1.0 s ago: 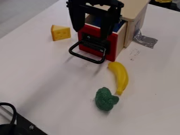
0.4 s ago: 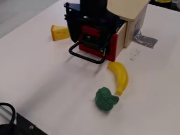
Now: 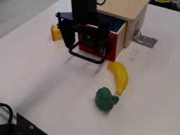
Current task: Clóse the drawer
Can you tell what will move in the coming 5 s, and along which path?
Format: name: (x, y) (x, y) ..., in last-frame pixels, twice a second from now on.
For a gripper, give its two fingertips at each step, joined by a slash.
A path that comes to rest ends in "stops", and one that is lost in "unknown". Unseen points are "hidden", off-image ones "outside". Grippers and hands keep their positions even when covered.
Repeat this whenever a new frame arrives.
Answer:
red-fronted wooden drawer with black handle: (103, 35) (103, 35) (103, 35) (104, 33) (106, 29) (107, 28) (107, 28) (107, 28) (108, 27) (110, 24) (111, 24)
black robot gripper: (69, 48)/(97, 53) (68, 56)/(94, 57) (71, 66)/(95, 64) (73, 66)/(96, 63) (75, 62)/(96, 58) (76, 58)/(97, 54) (78, 55)/(99, 51) (79, 52)/(100, 48) (81, 49)/(102, 44) (84, 45)/(104, 41) (88, 41)/(109, 40)

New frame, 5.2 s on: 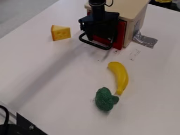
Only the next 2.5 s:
black robot gripper: (91, 40)/(111, 39) (93, 42)/(115, 41) (94, 36)/(120, 36) (94, 38)/(120, 42) (93, 45)/(116, 55) (92, 43)/(116, 53)

